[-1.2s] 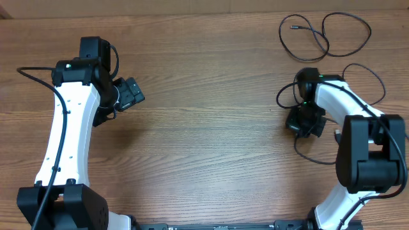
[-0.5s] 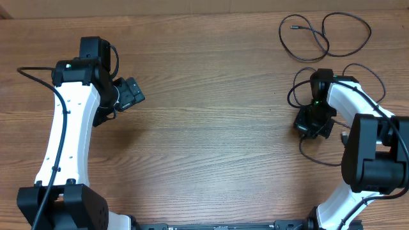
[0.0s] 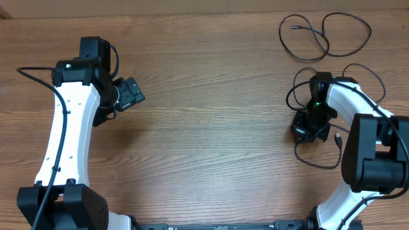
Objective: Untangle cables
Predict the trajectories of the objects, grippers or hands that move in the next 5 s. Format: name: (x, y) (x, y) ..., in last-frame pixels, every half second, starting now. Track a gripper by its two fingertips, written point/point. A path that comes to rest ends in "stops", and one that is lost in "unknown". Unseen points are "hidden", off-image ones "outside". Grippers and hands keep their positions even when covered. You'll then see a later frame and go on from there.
robot's right gripper: (298, 142)/(298, 142) (295, 138)/(301, 141) (286, 131)/(314, 145) (282, 122)/(313, 133) (270, 147)/(305, 148) (270, 148)/(305, 150) (269, 143)/(304, 145) (282, 123)/(318, 126) (300, 130)/(334, 131) (290, 131)/(324, 125) (289, 133)/(322, 125)

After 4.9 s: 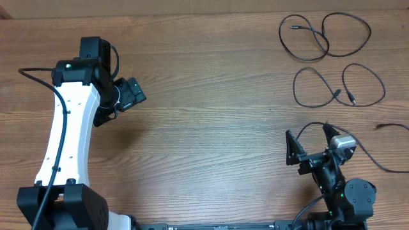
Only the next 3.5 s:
robot's right gripper: (289, 132)/(323, 125) (286, 132)/(319, 124) (288, 131)/(321, 126) (296, 129)/(330, 126) (297, 130)/(333, 125) stops

